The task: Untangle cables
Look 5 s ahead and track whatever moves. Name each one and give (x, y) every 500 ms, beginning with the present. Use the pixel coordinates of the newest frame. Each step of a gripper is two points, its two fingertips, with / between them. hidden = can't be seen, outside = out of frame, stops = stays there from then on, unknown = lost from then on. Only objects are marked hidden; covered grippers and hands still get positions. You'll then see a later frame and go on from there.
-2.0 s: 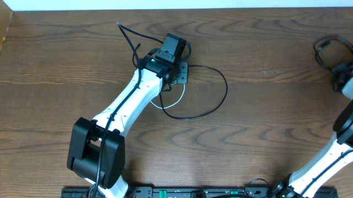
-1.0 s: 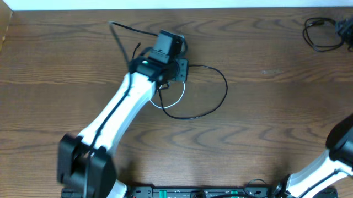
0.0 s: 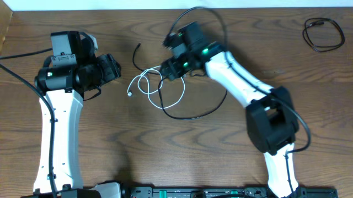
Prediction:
long black cable: (185, 86) (185, 86) (185, 86) (185, 86) (189, 83) (206, 69) (231, 47) (258, 32) (292, 41) (321, 54) (330, 74)
white cable: (157, 86) (157, 86) (157, 86) (157, 86) (157, 85) (158, 81) (159, 77) stops
robot's left gripper: (105, 66)/(121, 59) (104, 67)/(121, 61) (104, 68)/(121, 61) (105, 71)/(121, 64) (105, 71)/(121, 65) (105, 72)/(121, 65) (118, 70)/(135, 65) (124, 70)/(140, 66) (124, 68)/(140, 64) stops
robot's right gripper: (159, 74)/(173, 64) (143, 87)/(154, 76) (161, 79)/(175, 74) (156, 95)/(164, 92) (159, 96)/(159, 96) (198, 31)/(198, 31) outside outside outside outside outside

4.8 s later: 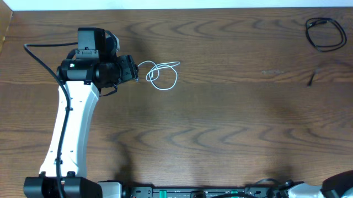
long black cable: (324, 70) (339, 79) (343, 60) (335, 75) (331, 83) stops
white cable: (159, 74) (159, 74) (159, 74) (159, 74) (159, 74) (159, 74) (159, 74) (159, 74) (160, 74) (165, 69) (200, 65)
robot's left gripper: (124, 66)/(140, 62) (124, 65)/(140, 60) (124, 64)/(140, 60) (125, 64)/(141, 60) (143, 76)/(158, 74) (109, 62)/(126, 57) (93, 66)/(110, 58) (93, 68)/(110, 59) stops
robot's right gripper: outside outside outside outside (260, 12)/(278, 18) (170, 41)/(189, 34) (142, 82)/(154, 68) (143, 83)/(150, 75) (147, 86)/(152, 80) (157, 87)/(157, 87) (232, 6)/(232, 6)

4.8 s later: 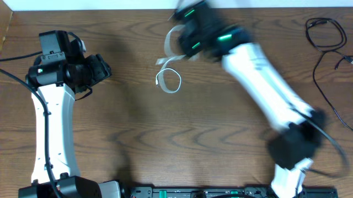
white cable: (173, 61) (241, 73) (308, 85) (349, 94) (350, 99) (351, 105) (351, 107) (351, 110) (351, 110) hidden hidden
robot's left gripper: (94, 69)/(111, 60) (94, 69)/(111, 61) (94, 69)/(111, 61) (94, 69)/(111, 61) (94, 69)/(111, 60) (94, 69)/(111, 60) (93, 68)/(110, 60) (94, 75)/(113, 65) (93, 81)/(117, 68) stops
robot's right gripper: (183, 37)/(183, 37) outside outside outside outside outside outside (331, 37)/outside (262, 41)/(291, 40) (230, 50)/(259, 36) (239, 56)/(270, 42)

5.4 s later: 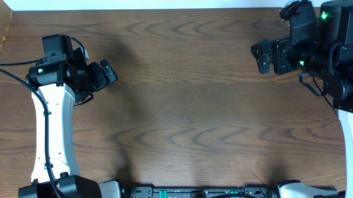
robot's left gripper: (93, 81)/(117, 68) (93, 82)/(117, 68) (93, 82)/(117, 68) (93, 82)/(117, 69) (93, 82)/(117, 68) (93, 82)/(117, 69) (84, 67)/(114, 61) (97, 104)/(127, 103) (97, 109)/(127, 109) stops
robot's right gripper: (252, 47)/(288, 36) (274, 65)/(310, 60) (270, 103)/(303, 101) (257, 113)/(287, 108) stops

